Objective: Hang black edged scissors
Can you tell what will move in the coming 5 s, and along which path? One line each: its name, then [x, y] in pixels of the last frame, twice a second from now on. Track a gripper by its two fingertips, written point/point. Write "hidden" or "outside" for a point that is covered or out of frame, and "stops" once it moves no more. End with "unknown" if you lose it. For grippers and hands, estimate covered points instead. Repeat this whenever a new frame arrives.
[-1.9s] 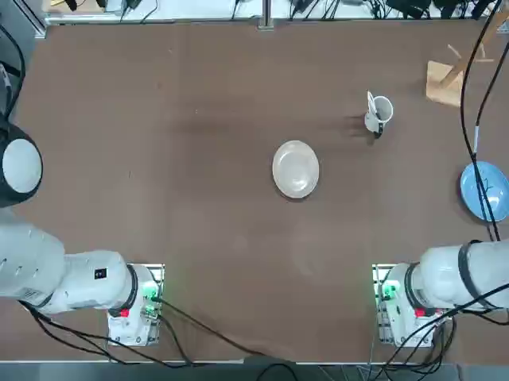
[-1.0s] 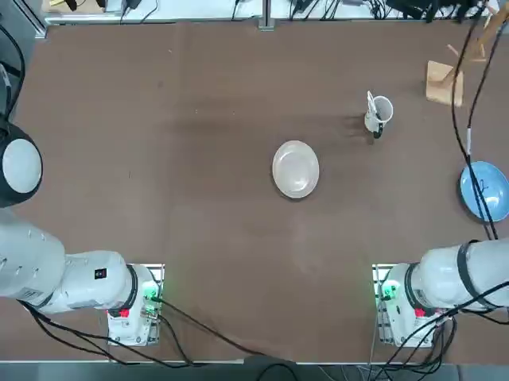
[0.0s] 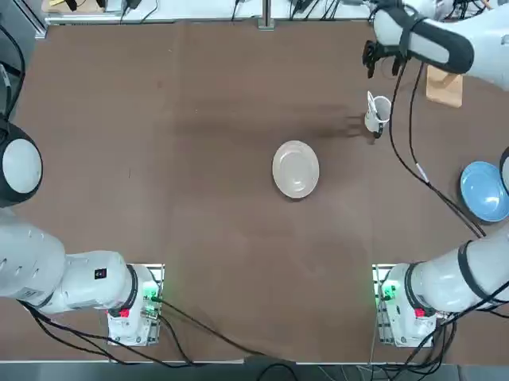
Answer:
right gripper: [370, 78]/[394, 75] [359, 99]/[383, 97] [359, 103]/[381, 101] [363, 104]/[377, 102] [367, 104]/[372, 103] [367, 104]/[371, 103] [367, 103]/[371, 103] [367, 102]/[372, 101] [368, 100]/[373, 99] [370, 98]/[375, 97] [371, 95]/[376, 94]

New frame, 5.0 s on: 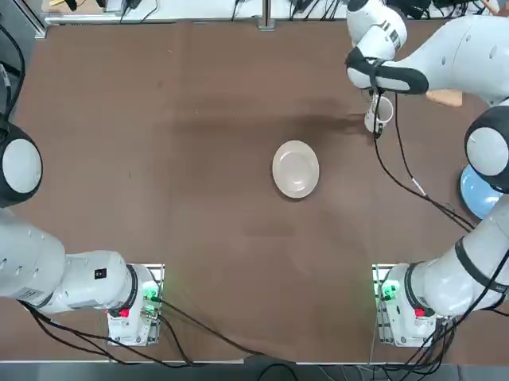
white-handled scissors with dark blades: [375, 101] [379, 94] [389, 68] [411, 50] [441, 42] [453, 28] [449, 13] [449, 11] [455, 14] [460, 17] [464, 18]
right gripper: [371, 95]/[376, 94] [375, 86]/[382, 85] [387, 56]/[395, 55] [412, 35]/[421, 35] [446, 25]/[457, 24] [465, 12]/[475, 11] [469, 2]/[477, 2] outside outside [481, 2]/[488, 3] [486, 3]/[492, 6]

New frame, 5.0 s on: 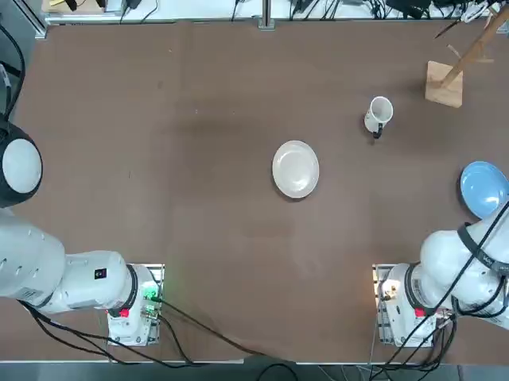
white-handled scissors with dark blades: [464, 18] [466, 20] [468, 22] [471, 25] [476, 21] [479, 22] stops
right gripper: [486, 3]/[492, 6] [488, 4]/[494, 8] [489, 6]/[495, 10] [491, 7]/[497, 13] [495, 4]/[505, 14] outside outside outside [462, 8]/[492, 8] [433, 24]/[464, 20] [431, 29]/[462, 25]

